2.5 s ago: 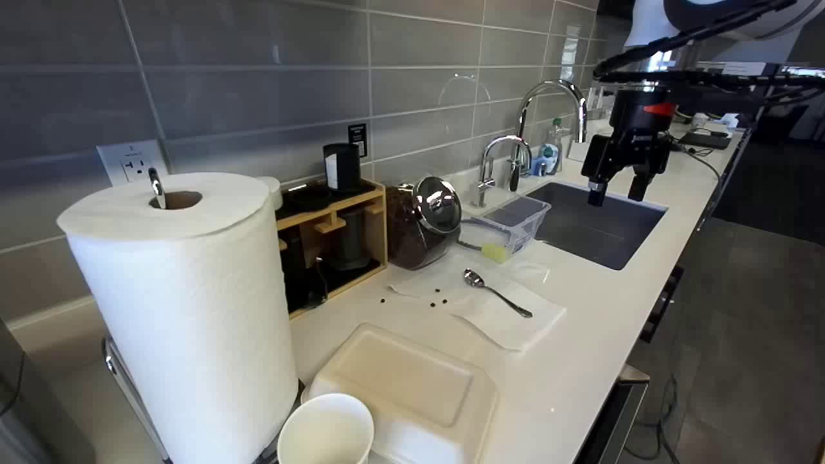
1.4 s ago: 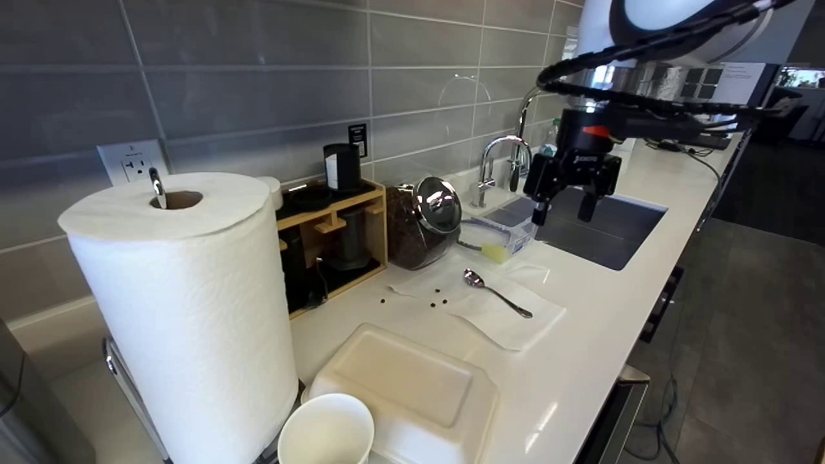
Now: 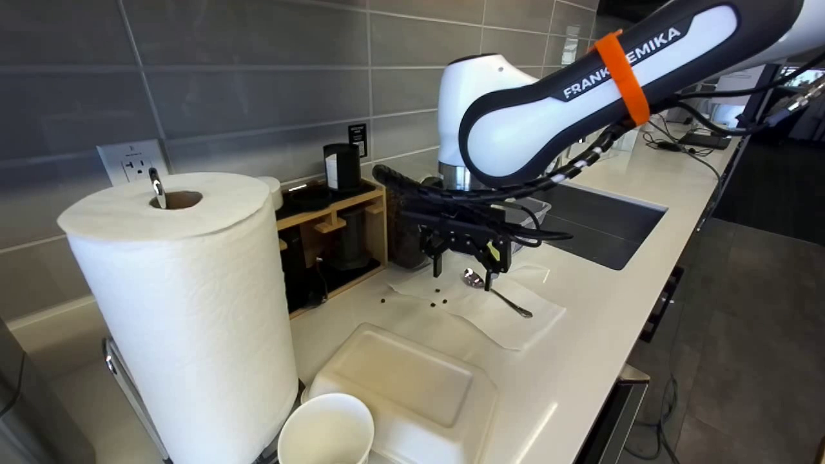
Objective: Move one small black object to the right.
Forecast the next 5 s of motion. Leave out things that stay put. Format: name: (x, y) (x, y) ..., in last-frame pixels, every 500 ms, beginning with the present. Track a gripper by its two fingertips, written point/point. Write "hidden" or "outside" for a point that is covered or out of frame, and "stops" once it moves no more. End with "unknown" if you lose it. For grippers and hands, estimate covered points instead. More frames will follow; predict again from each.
gripper: (487, 287)/(440, 275) (481, 287)/(436, 273) (472, 298)/(434, 283) (458, 304)/(427, 291) (451, 305)/(427, 294) (447, 306)/(427, 297) (442, 309)/(428, 302) stops

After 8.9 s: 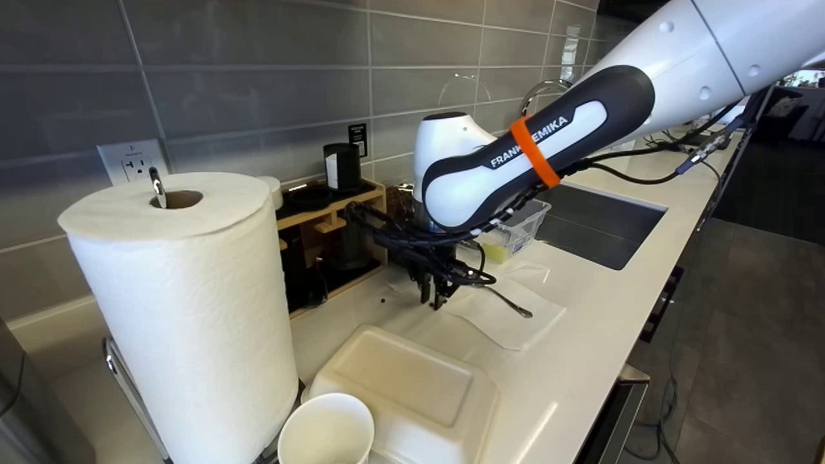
small dark coffee bean: (432, 305) (431, 305) (430, 305) (429, 305) (429, 305) (429, 305) (428, 305) (429, 299) (438, 284) (452, 282) (466, 292)
gripper: (439, 307)/(426, 300) (438, 307)/(428, 303) (435, 306)/(430, 304) (435, 306)/(431, 304) (435, 306)/(431, 304) (435, 306)/(430, 304) (434, 306)/(430, 304) (430, 300)/(426, 298) (435, 285)/(431, 283) (458, 281)/(454, 279) (470, 290)/(458, 283)

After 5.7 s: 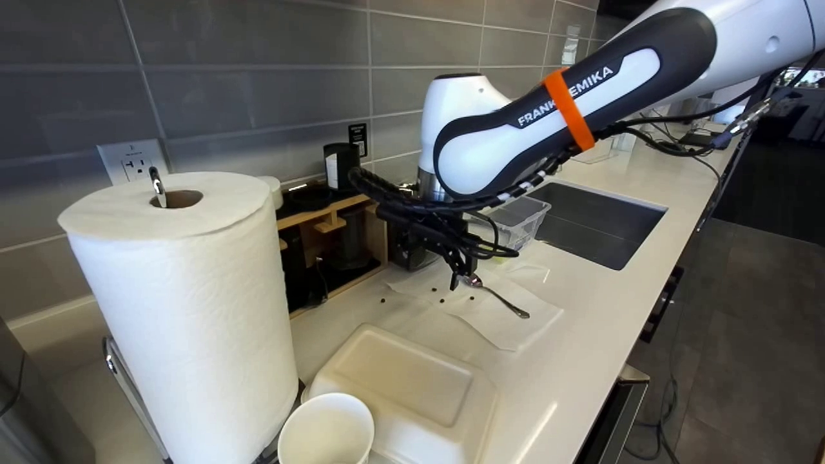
gripper: (452, 287)/(412, 270) (431, 289)/(390, 276) (413, 298)/(382, 291) (403, 300)/(382, 297) (398, 295)/(379, 293) (390, 299)/(375, 297) (392, 300)/(377, 298) (391, 301)/(379, 300) stops

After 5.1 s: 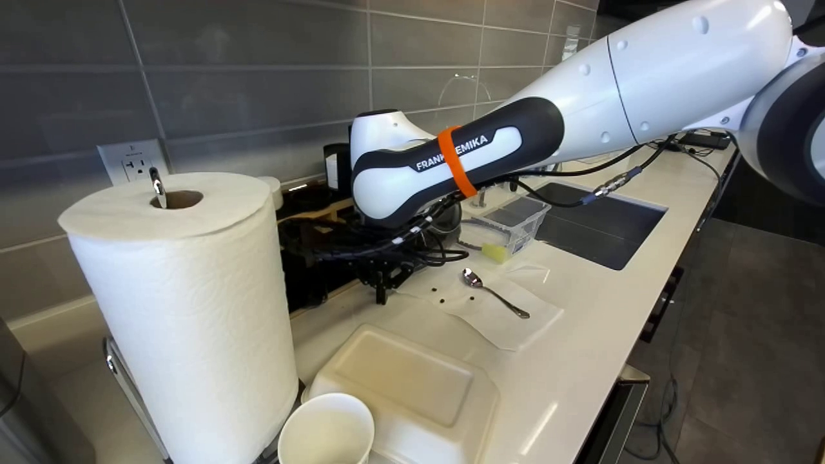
gripper: (385, 301)/(382, 300) (390, 302)/(377, 301) (396, 296)/(365, 293) (403, 294)/(370, 290) (433, 277)/(384, 278) (489, 247)/(439, 256) stops

